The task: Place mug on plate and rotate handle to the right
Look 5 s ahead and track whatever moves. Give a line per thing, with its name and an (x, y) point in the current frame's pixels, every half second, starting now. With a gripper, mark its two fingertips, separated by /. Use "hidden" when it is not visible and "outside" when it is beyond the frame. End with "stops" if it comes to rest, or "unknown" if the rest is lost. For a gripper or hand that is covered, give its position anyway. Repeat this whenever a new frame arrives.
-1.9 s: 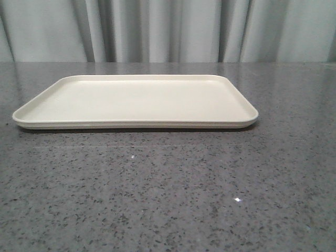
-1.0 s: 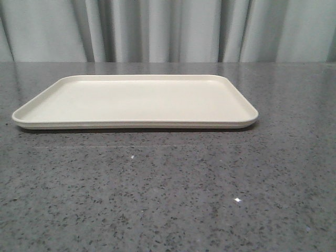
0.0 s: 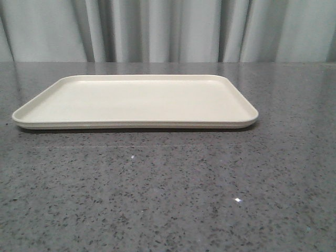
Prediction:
white smiley mug with black handle: hidden hidden hidden hidden hidden (139, 68) (141, 71) (143, 72) (149, 77) stops
left gripper: outside outside outside outside outside (109, 41)/(118, 41) (111, 46)/(120, 47) (112, 47)/(122, 48) (117, 29)/(137, 29) outside outside

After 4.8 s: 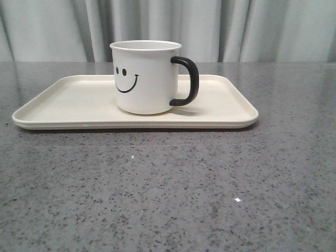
white smiley mug with black handle: (149, 77) (149, 77) (149, 77) (149, 77) (149, 77) (149, 77) (149, 77) (152, 77) (154, 64) (150, 15) (146, 24)
right gripper: outside outside outside outside outside (171, 8)/(194, 5) (169, 30)/(192, 26) (170, 53)/(185, 50) (170, 44)/(179, 42) outside outside

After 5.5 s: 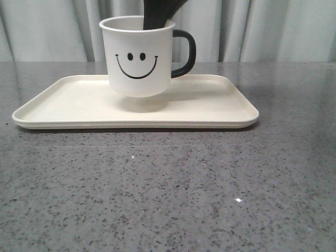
white smiley mug with black handle: (142, 56) (140, 70) (139, 73) (139, 74) (139, 75) stops
right gripper: (151, 36)/(160, 33) (150, 51)/(158, 48) (149, 55)/(157, 51) (149, 55)/(157, 51) (147, 50)/(155, 46) (144, 46)/(153, 42) outside outside outside outside outside

